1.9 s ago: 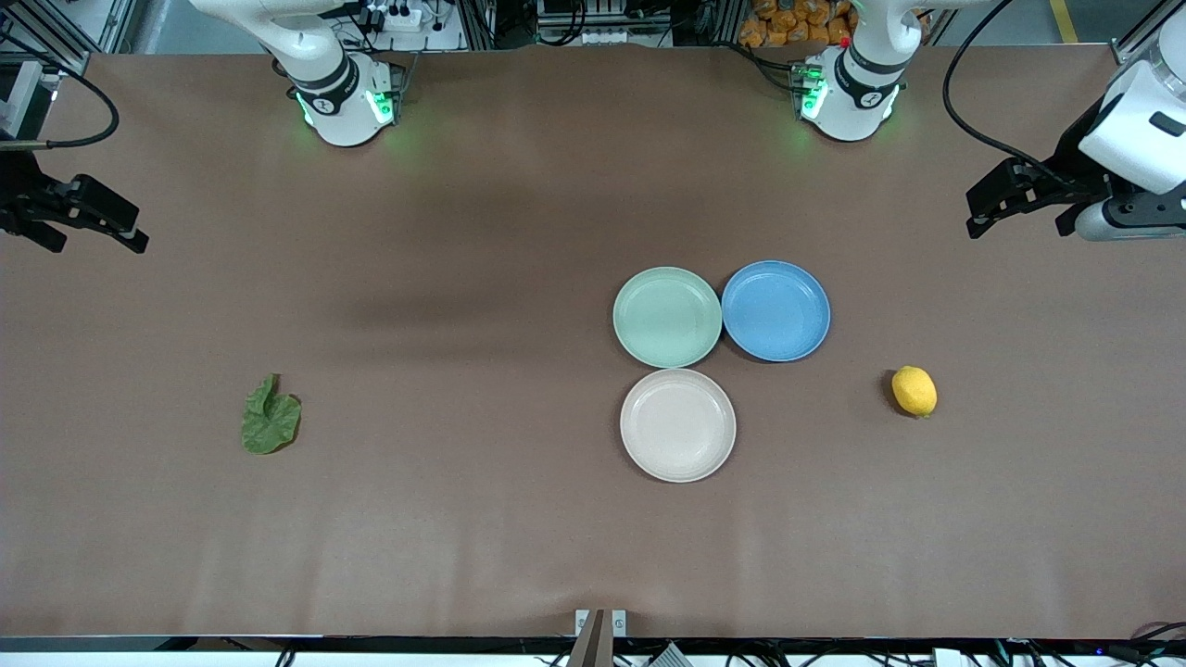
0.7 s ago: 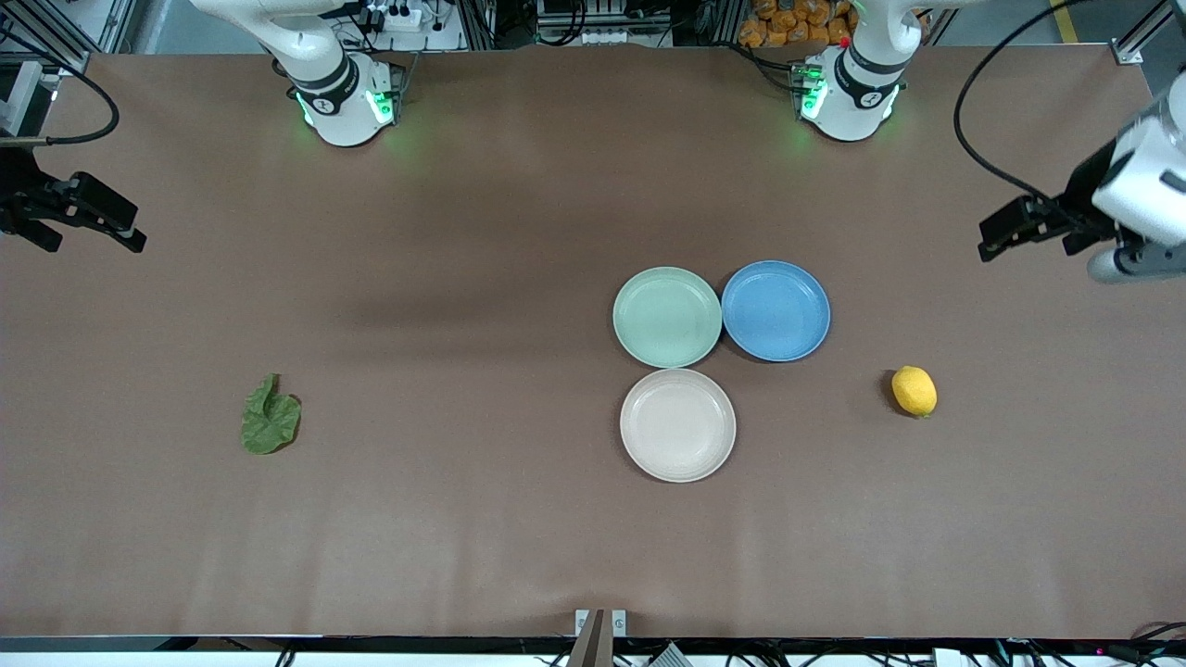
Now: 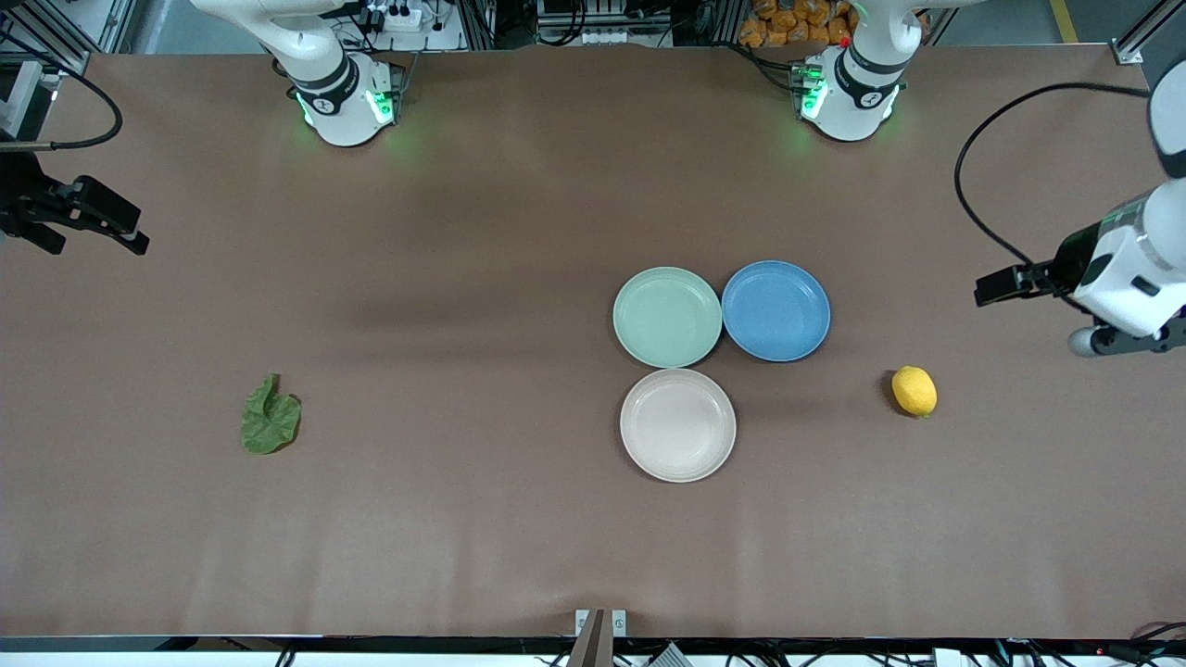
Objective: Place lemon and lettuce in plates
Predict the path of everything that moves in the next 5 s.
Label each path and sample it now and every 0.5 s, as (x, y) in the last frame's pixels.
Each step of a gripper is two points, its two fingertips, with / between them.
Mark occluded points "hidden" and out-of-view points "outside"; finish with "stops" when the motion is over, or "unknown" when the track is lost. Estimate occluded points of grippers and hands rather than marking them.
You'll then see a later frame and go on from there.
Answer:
yellow lemon: (914, 391) (914, 391) (914, 391) (914, 391) (914, 391) (914, 391) (914, 391) (910, 398) (900, 418) (855, 429) (799, 437)
green lettuce leaf: (271, 417) (271, 417) (271, 417) (271, 417) (271, 417) (271, 417) (269, 419) (265, 425) (255, 427) (326, 406) (428, 379)
robot's left gripper: (979, 301)/(1048, 291) (952, 329)/(1014, 321) (931, 356)/(990, 348) (928, 380)/(981, 370) (915, 388)/(962, 369) (902, 396)/(947, 378) (892, 396)/(933, 380) (895, 396)/(925, 385) (879, 420)/(912, 410) (838, 432)/(870, 421) (775, 440)/(806, 427)
robot's right gripper: (67, 248)/(144, 248) (89, 254)/(164, 254) (198, 329)/(259, 327) (234, 376)/(288, 374) (230, 398)/(280, 398) (241, 410)/(276, 409) (256, 414)/(266, 414) (247, 421)/(249, 421) (250, 421)/(251, 421) (315, 394)/(316, 394) (430, 366)/(432, 366)

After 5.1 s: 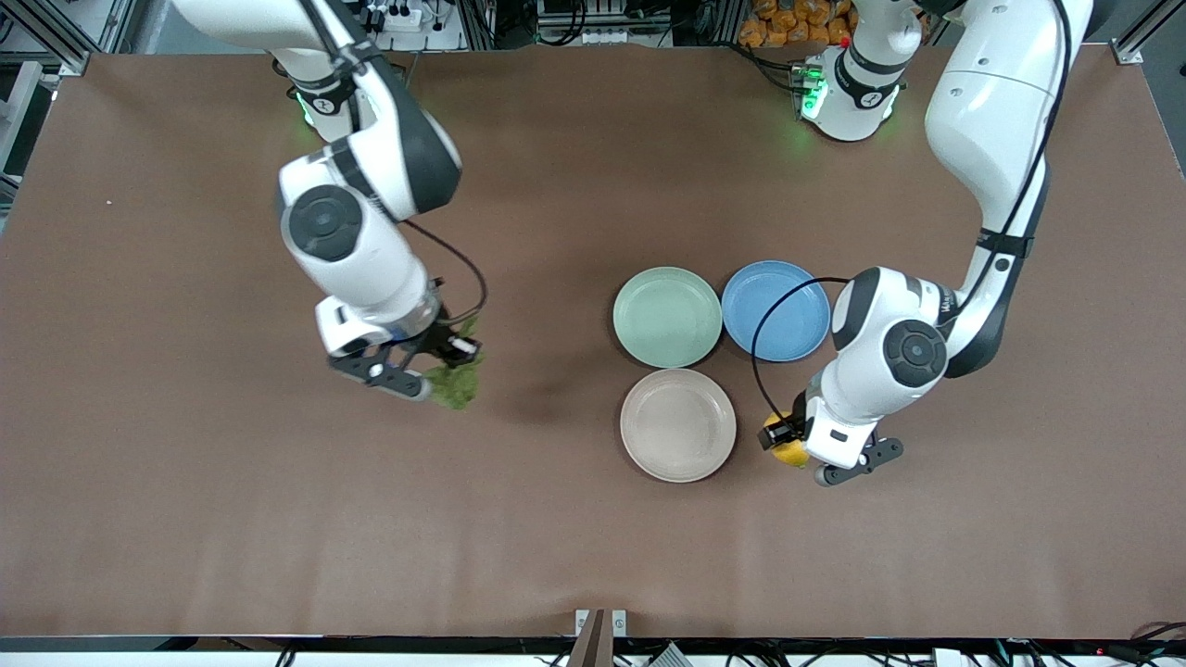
yellow lemon: (786, 439) (724, 430) (697, 417) (686, 413) stops
green lettuce leaf: (454, 372) (550, 361) (610, 341) (650, 314) (660, 307) (661, 311) stops
robot's left gripper: (766, 444)/(797, 430) (700, 431)/(731, 420) (677, 418)/(708, 407) (687, 434)/(732, 417) (778, 473)/(822, 448) (879, 436)/(928, 408) (894, 379)/(946, 357) (913, 325)/(966, 307) (945, 318)/(1005, 305) (994, 288)/(1065, 276) (1002, 242)/(1080, 240)
robot's right gripper: (456, 360)/(457, 361) (551, 353)/(553, 353) (618, 333)/(619, 333) (657, 298)/(658, 298) (654, 293)/(674, 298) (638, 310)/(685, 323) (570, 307)/(625, 322) (350, 240)/(414, 256) (125, 227)/(190, 247) (74, 247)/(147, 254) (98, 253)/(174, 253)

